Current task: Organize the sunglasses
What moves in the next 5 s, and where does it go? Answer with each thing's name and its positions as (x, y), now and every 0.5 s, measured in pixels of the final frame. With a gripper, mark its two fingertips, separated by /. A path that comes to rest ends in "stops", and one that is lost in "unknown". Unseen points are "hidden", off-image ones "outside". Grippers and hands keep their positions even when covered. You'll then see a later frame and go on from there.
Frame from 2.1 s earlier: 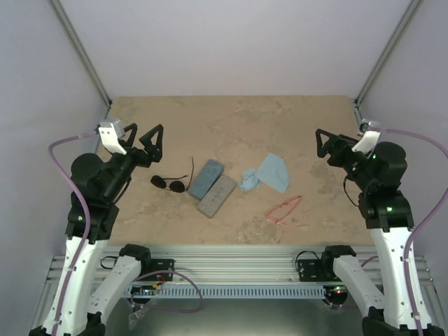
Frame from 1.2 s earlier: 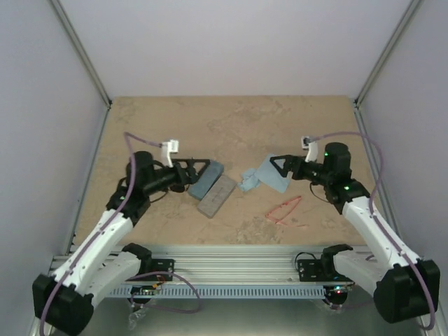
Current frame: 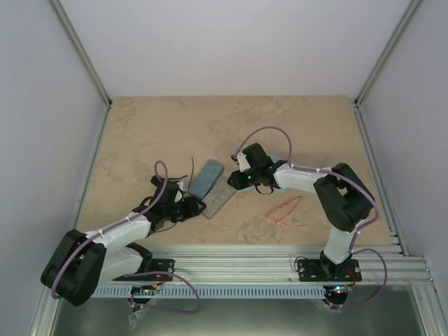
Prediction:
grey glasses case with green lining: (218, 197) (218, 205) (218, 206) (217, 206) (215, 206) (214, 204) (218, 178) (220, 164) (216, 174) stops
blue glasses case: (206, 179) (206, 178) (207, 176) (211, 172) stops
robot's left gripper: (198, 209)/(206, 206) (196, 202)/(205, 199) (193, 195)/(204, 190) (193, 185)/(203, 180) (191, 180)/(203, 175) (183, 178)/(199, 171) (187, 165)/(200, 165) (215, 171)/(220, 177) (217, 167)/(218, 175) (216, 168)/(216, 176) (215, 167)/(215, 177)
robot's right gripper: (228, 183)/(232, 182) (235, 202)/(240, 201) (222, 198)/(238, 187) (219, 213)/(233, 195) (219, 226)/(229, 206) (219, 219)/(228, 204) (221, 184)/(233, 176) (220, 181)/(226, 171) (222, 193)/(222, 184) (219, 188)/(220, 176) (218, 183)/(218, 171)

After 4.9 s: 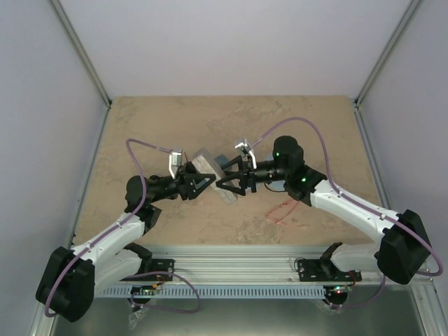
grey glasses case with green lining: (215, 176) (214, 177) (214, 178) (216, 173) (218, 171) (221, 168) (235, 155) (241, 168) (242, 186) (234, 191) (227, 180)
blue glasses case: (212, 171) (212, 171) hidden hidden hidden (212, 171) (212, 171) (212, 171) (213, 167) (212, 159) (211, 155)
robot's left gripper: (216, 167)/(215, 177) (214, 169)/(213, 179) (211, 172)/(209, 185) (209, 170)/(209, 184) (213, 168)/(213, 180) (213, 166)/(214, 178) (200, 160)/(215, 162) (210, 189)/(219, 187) (207, 179)/(216, 177) (206, 168)/(214, 165) (194, 162)/(205, 158)
robot's right gripper: (217, 184)/(218, 172) (221, 181)/(220, 172) (233, 165)/(234, 159) (243, 157)/(248, 145) (235, 173)/(239, 159) (237, 169)/(239, 165) (251, 148)/(255, 146) (253, 165)/(257, 162) (254, 184)/(257, 182) (245, 190)/(249, 187) (237, 176)/(240, 173)

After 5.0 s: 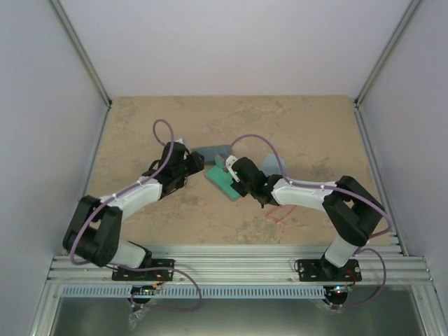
grey glasses case with green lining: (226, 178) (225, 177) (225, 177) (225, 178) (224, 178) (221, 178) (217, 179) stops
smooth light blue cloth: (273, 173) (273, 173) (273, 173) (273, 173) (273, 173) (273, 173) (273, 173) (273, 173) (273, 173) (273, 173) (257, 197)
robot's left gripper: (192, 162)/(203, 158) (181, 164)/(195, 158) (194, 173)/(204, 170) (195, 172)/(204, 169) (194, 171)/(203, 169) (194, 172)/(203, 170) (192, 174)/(202, 171) (191, 166)/(202, 164) (209, 177)/(218, 177) (209, 176)/(218, 177) (204, 176)/(214, 176)
robot's right gripper: (236, 175)/(239, 172) (226, 169)/(238, 158) (236, 190)/(249, 186) (231, 193)/(242, 192) (239, 190)/(244, 190) (236, 184)/(239, 183) (232, 180)/(238, 178) (248, 171)/(255, 170) (261, 176)/(269, 175) (267, 180)/(271, 180) (251, 202)/(251, 202)

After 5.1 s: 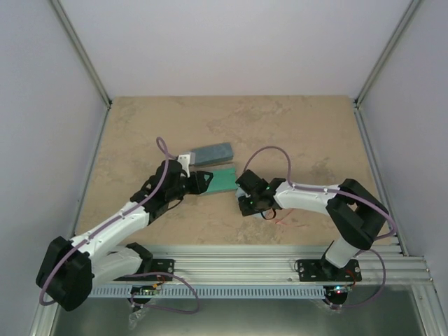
smooth light blue cloth: (253, 202) (239, 212) (225, 222) (224, 225) (224, 225) (224, 223) (227, 218) stops
robot's left gripper: (202, 175)/(213, 175) (195, 177)/(206, 176) (203, 193)/(211, 192) (210, 212)/(217, 211) (209, 216)/(217, 215) (208, 211)/(215, 210) (208, 202)/(216, 202) (211, 213)/(219, 213) (210, 224)/(218, 224) (205, 204)/(223, 203) (202, 205)/(218, 204)
robot's right gripper: (245, 208)/(245, 208) (214, 223)/(216, 222) (225, 200)/(232, 198) (245, 194)/(252, 193) (231, 203)/(239, 200) (229, 209)/(235, 206) (232, 200)/(239, 198) (232, 224)/(238, 221) (235, 227)/(242, 224) (238, 203)/(246, 201) (239, 201)/(246, 199)

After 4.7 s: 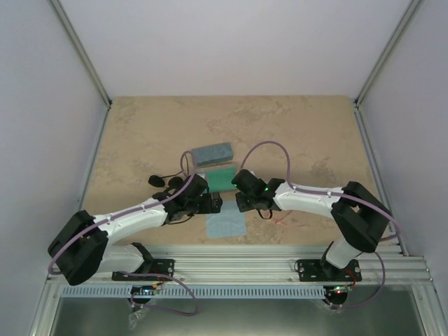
robot's left gripper: (199, 203)/(222, 202) (202, 203)/(214, 203) (203, 205)/(213, 205) (208, 203)/(213, 203) (211, 204)/(211, 204) (209, 196)/(209, 196) (212, 203)/(212, 203) (213, 207)/(213, 207) (214, 212)/(214, 212) (210, 216)/(219, 217) (211, 210)/(220, 211)
robot's right gripper: (240, 201)/(248, 199) (239, 203)/(245, 201) (237, 202)/(242, 200) (237, 202)/(240, 200) (238, 200)/(238, 200) (238, 190)/(238, 190) (241, 196)/(241, 196) (240, 202)/(241, 202) (241, 209)/(242, 209) (237, 213)/(242, 211) (234, 210)/(241, 207)

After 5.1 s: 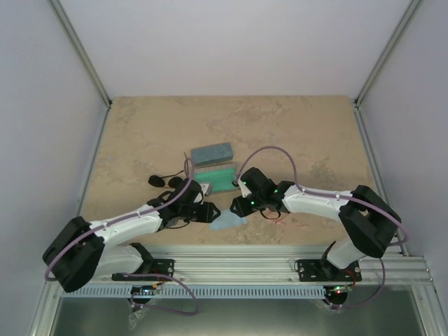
smooth light blue cloth: (227, 219) (227, 217) (223, 216) (222, 217) (221, 217) (221, 217) (221, 209) (219, 186) stops
robot's left gripper: (214, 213)/(220, 213) (212, 218)/(218, 218) (203, 212)/(216, 212) (199, 219)/(211, 217) (203, 218)/(211, 217) (208, 217)/(209, 217) (207, 211)/(207, 211) (211, 184)/(211, 184) (205, 182)/(205, 182) stops
robot's right gripper: (231, 210)/(238, 207) (236, 209)/(243, 207) (246, 206)/(255, 203) (238, 213)/(247, 210) (236, 213)/(241, 211) (236, 213)/(237, 212) (237, 210)/(237, 210) (227, 179)/(228, 179) (228, 178)/(229, 178) stops

